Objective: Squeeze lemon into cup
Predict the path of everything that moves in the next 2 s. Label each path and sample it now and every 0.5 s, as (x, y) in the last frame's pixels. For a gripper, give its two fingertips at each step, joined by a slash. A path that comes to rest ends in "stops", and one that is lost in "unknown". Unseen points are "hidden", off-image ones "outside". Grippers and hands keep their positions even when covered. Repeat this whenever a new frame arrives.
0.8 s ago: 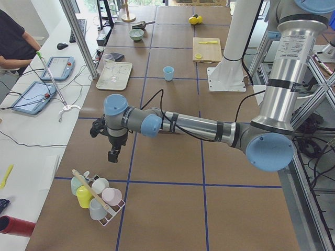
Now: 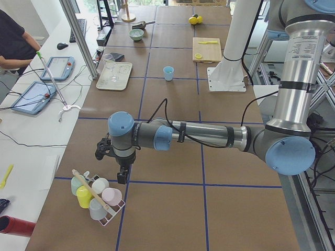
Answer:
robot's left gripper: (125, 182)/(131, 164) (133, 182)/(139, 164) (136, 185)/(142, 167) stops

